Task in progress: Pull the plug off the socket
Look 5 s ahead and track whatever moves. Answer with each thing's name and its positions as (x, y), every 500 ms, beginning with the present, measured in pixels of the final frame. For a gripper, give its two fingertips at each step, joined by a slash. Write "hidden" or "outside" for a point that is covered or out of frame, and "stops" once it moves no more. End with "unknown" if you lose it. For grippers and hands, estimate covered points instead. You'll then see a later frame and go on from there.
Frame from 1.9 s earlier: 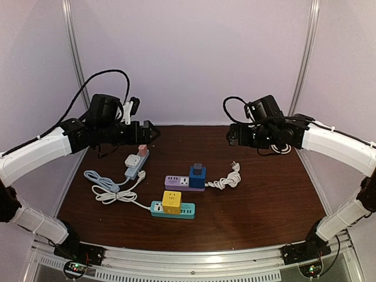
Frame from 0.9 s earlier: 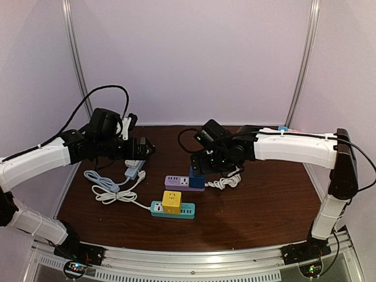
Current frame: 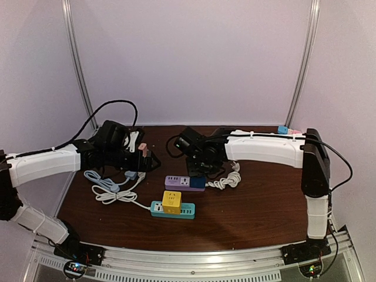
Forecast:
dark blue cube adapter: (197, 177) (211, 176) (216, 176) (216, 176) (216, 176) (217, 176) (218, 176) stops
purple power strip: (184, 183) (198, 184) (203, 183) (203, 183) (203, 183) (203, 184) (205, 184) stops
robot's left gripper: (142, 164)/(160, 164) (157, 172)/(174, 171) (181, 171)/(195, 167) (192, 170)/(201, 166) (203, 173)/(210, 170) (208, 174)/(213, 171) (209, 173)/(213, 172) (210, 175)/(213, 174) (211, 175)/(214, 174) (209, 173)/(215, 171) (202, 152)/(212, 152)
robot's right gripper: (195, 170)/(205, 168) (207, 170)/(215, 168) (211, 169)/(224, 166) (213, 167)/(224, 165) (215, 166)/(222, 165) (214, 167)/(221, 166) (215, 167)/(222, 166) (216, 168)/(223, 167) (216, 155)/(224, 155) (250, 150)/(257, 151) (274, 169)/(279, 172)

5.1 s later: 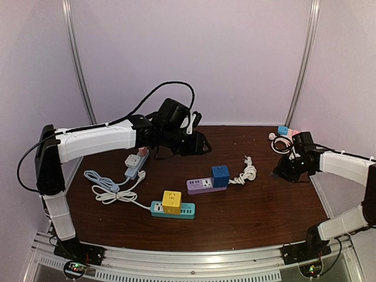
robot's left gripper: (202, 151)/(211, 150) (197, 157)/(207, 157) (195, 161)/(205, 160) (190, 161)/(201, 161) (183, 167)/(193, 166) (193, 168)/(199, 166) (199, 180)/(202, 179) (201, 182)/(203, 181) stops
robot's right gripper: (274, 170)/(279, 174) (274, 175)/(277, 180) (274, 174)/(281, 184) (269, 162)/(283, 169) (234, 160)/(256, 162) (210, 175)/(233, 172) (211, 178)/(230, 175) (212, 178)/(227, 176) (211, 178)/(226, 175) (212, 177)/(226, 175) (218, 165)/(233, 164)

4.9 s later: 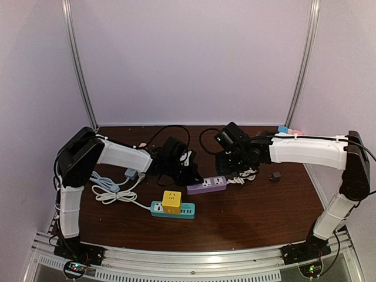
dark blue cube adapter: hidden (261, 155) (270, 153) (272, 158) (274, 162) (277, 163) (283, 164) (283, 164) (283, 164) hidden hidden
robot's left gripper: (201, 183)/(201, 183) (200, 175)/(202, 175) (200, 163)/(204, 163) (197, 164)/(201, 164) (195, 167)/(199, 167) (195, 166)/(199, 166) (194, 168)/(199, 168) (173, 171)/(179, 171) (146, 197)/(151, 197) stops
robot's right gripper: (218, 165)/(233, 164) (256, 151)/(268, 156) (267, 149)/(275, 157) (269, 156)/(276, 165) (272, 158)/(280, 169) (278, 159)/(289, 170) (282, 162)/(292, 170) (262, 165)/(275, 168) (212, 173)/(228, 168) (171, 198)/(186, 179) (169, 213)/(177, 195)

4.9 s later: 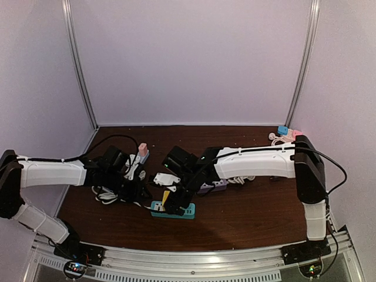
yellow cube adapter: (172, 202) (171, 199) (170, 195) (169, 194) (169, 192) (174, 173) (210, 170) (243, 179) (258, 189) (263, 194) (270, 196)
teal power strip: (173, 210) (173, 207) (172, 203) stops
robot's left gripper: (146, 199)/(152, 197) (149, 196)/(154, 194) (159, 193)/(161, 191) (161, 192)/(161, 192) (162, 193)/(162, 193) (162, 192)/(162, 192) (161, 189)/(162, 189) (166, 172)/(169, 171) stops
robot's right gripper: (168, 213)/(177, 193) (169, 205)/(176, 193) (167, 198)/(175, 186) (166, 198)/(175, 186) (167, 196)/(176, 184) (169, 177)/(181, 167) (203, 171)/(216, 166) (244, 180)/(255, 183) (254, 186)/(263, 192) (259, 190)/(267, 198) (266, 189)/(279, 199)

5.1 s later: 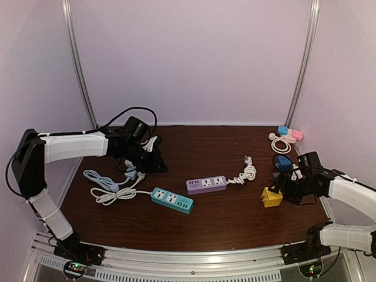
teal power strip: (172, 200) (172, 200) (172, 200) (172, 200) (172, 200) (173, 201) (176, 203) (179, 204) stops
pale blue power strip: (137, 164) (137, 164) (137, 164) (137, 164) (138, 165) (144, 166) (155, 168) (168, 171) (175, 177) stops
white square adapter: (133, 161) (133, 161) (133, 161) (133, 161) (134, 161) (141, 162) (153, 164) (167, 168) (175, 174) stops
small pink plug: hidden hidden hidden (143, 150) (144, 150) (154, 153) (166, 156) (181, 161) (190, 169) hidden hidden
robot's left gripper: (165, 171)/(168, 170) (165, 171)/(168, 170) (144, 160)/(154, 159) (123, 157)/(134, 152) (127, 163)/(137, 156) (135, 162)/(140, 158) (149, 162)/(153, 160) (163, 165)/(166, 162) (172, 173)/(175, 170) (169, 174)/(173, 171) (167, 176)/(172, 173)
robot's right gripper: (269, 188)/(282, 197) (272, 170)/(287, 179) (253, 159)/(272, 164) (240, 156)/(260, 159) (237, 155)/(256, 158) (232, 156)/(251, 159) (215, 156)/(235, 156) (195, 159)/(214, 153) (189, 167)/(207, 158) (183, 169)/(199, 162) (183, 169)/(195, 162)

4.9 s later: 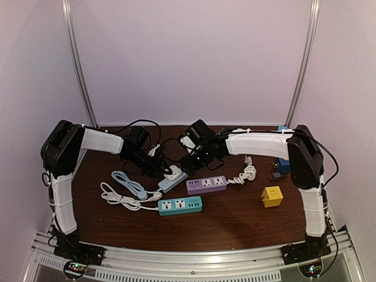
pale blue power strip: (175, 179) (175, 179) (175, 179) (175, 179) (176, 179) (179, 178) (181, 178) (183, 179) stops
white square adapter: (173, 173) (173, 173) (173, 173) (173, 173) (174, 173) (176, 173) (178, 173) stops
small pink plug: hidden hidden hidden hidden (187, 167) hidden hidden hidden (187, 152) (203, 150) (221, 157)
robot's left gripper: (167, 176)/(172, 173) (167, 176)/(172, 174) (167, 176)/(172, 174) (167, 176)/(173, 174) (167, 176)/(174, 174) (171, 176)/(177, 175) (172, 176)/(178, 175) (173, 177)/(179, 176) stops
robot's right gripper: (183, 169)/(196, 162) (184, 169)/(194, 163) (183, 166)/(195, 160) (184, 164)/(192, 159) (186, 164)/(193, 160) (188, 165)/(196, 161) (190, 166)/(198, 162) (192, 168)/(200, 163) (190, 157)/(199, 154) (196, 145)/(206, 143) (225, 154)/(234, 153)

